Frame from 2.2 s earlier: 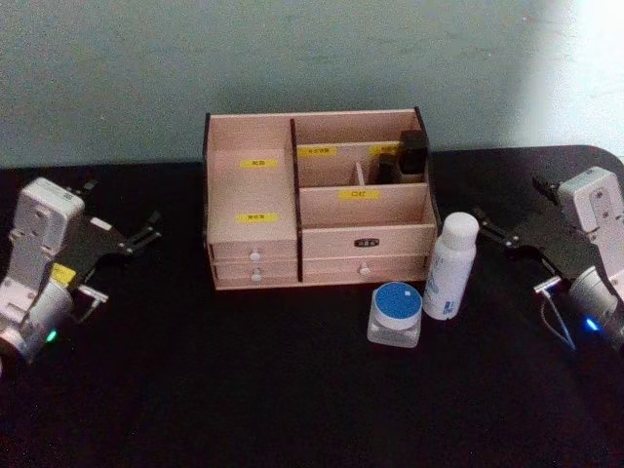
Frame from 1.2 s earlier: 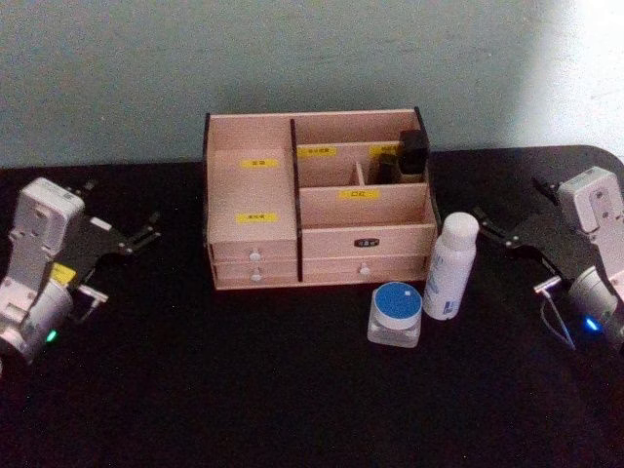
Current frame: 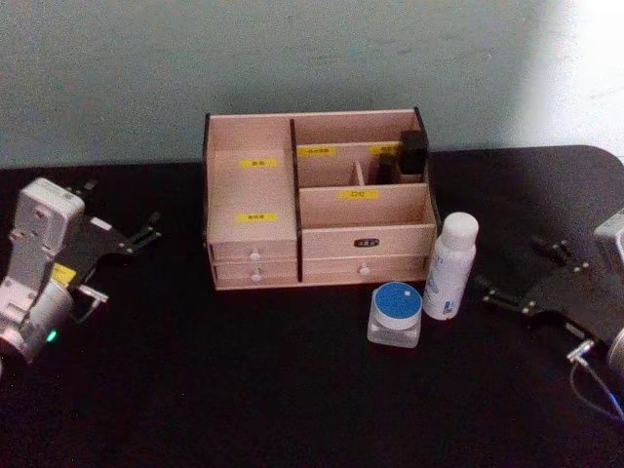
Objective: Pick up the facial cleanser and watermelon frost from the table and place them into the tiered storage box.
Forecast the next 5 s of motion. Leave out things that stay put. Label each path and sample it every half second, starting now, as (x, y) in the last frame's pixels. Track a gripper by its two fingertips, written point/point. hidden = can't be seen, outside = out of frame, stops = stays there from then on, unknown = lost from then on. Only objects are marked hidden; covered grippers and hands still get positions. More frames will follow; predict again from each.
white facial cleanser bottle: (449, 266) (449, 266) (449, 266) (451, 265) (452, 265) (449, 254) (430, 201) (410, 149) (379, 135) (359, 129) (350, 124)
robot's right gripper: (483, 278)/(536, 240) (450, 283)/(500, 251) (431, 268)/(481, 239) (429, 266)/(478, 238) (436, 261)/(469, 241) (443, 257)/(472, 239) (442, 203)/(472, 182) (396, 144)/(424, 124) (363, 131)/(389, 112) (344, 122)/(370, 104) (336, 116)/(362, 99)

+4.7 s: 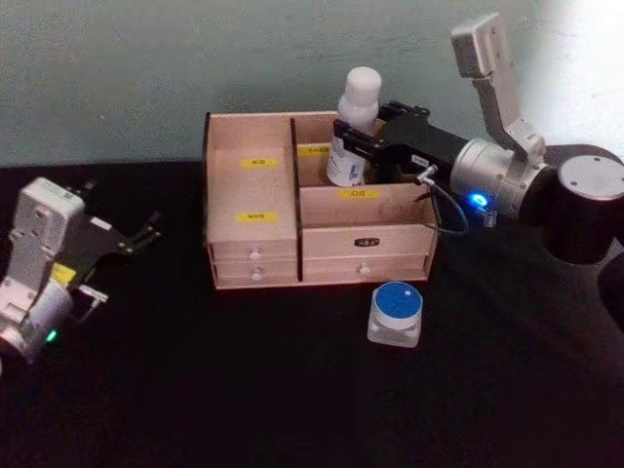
white facial cleanser bottle: (354, 128) (347, 122) (344, 132) (341, 149) (339, 160) stops
robot's right gripper: (340, 122)/(366, 104) (333, 113)/(359, 96) (331, 124)/(357, 107) (328, 143)/(353, 126) (327, 155)/(351, 137) (323, 157)/(356, 133) (320, 160)/(361, 130) (337, 159)/(379, 125) (366, 232)/(405, 191) (400, 310)/(437, 266) (400, 339)/(435, 295)

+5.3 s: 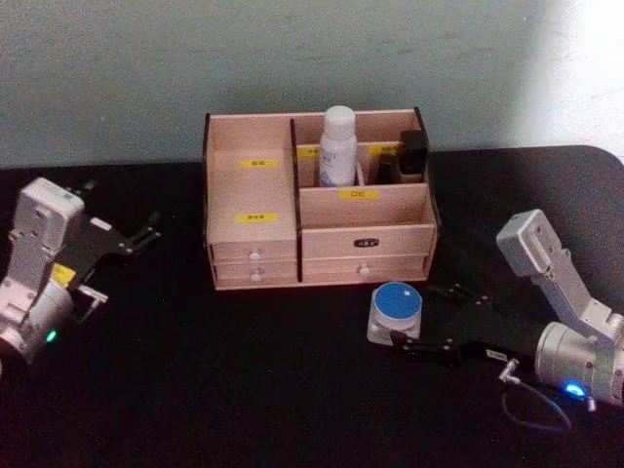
clear jar with blue lid: (395, 315) (395, 315) (395, 315) (395, 315) (395, 315) (395, 315) (377, 280) (337, 224) (296, 190) (265, 180) (260, 190)
robot's right gripper: (395, 333)/(432, 290) (383, 322)/(419, 281) (377, 316)/(413, 276) (376, 321)/(412, 281) (378, 316)/(409, 283) (380, 313)/(406, 284) (368, 284)/(393, 251) (319, 222)/(345, 189) (273, 180)/(298, 147) (247, 180)/(272, 149) (244, 190)/(269, 160)

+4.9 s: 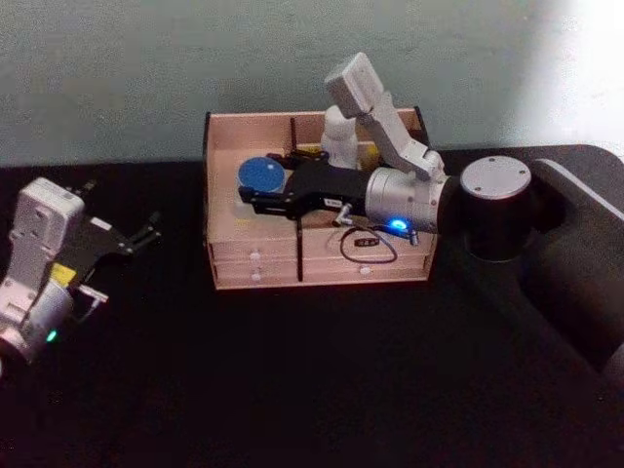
robot's right gripper: (244, 188)/(269, 159) (245, 194)/(270, 164) (242, 199)/(275, 158) (241, 193)/(275, 152) (270, 114)/(314, 73) (387, 72)/(445, 42) (454, 125)/(516, 108) (457, 197)/(514, 181) (455, 204)/(512, 188) stops

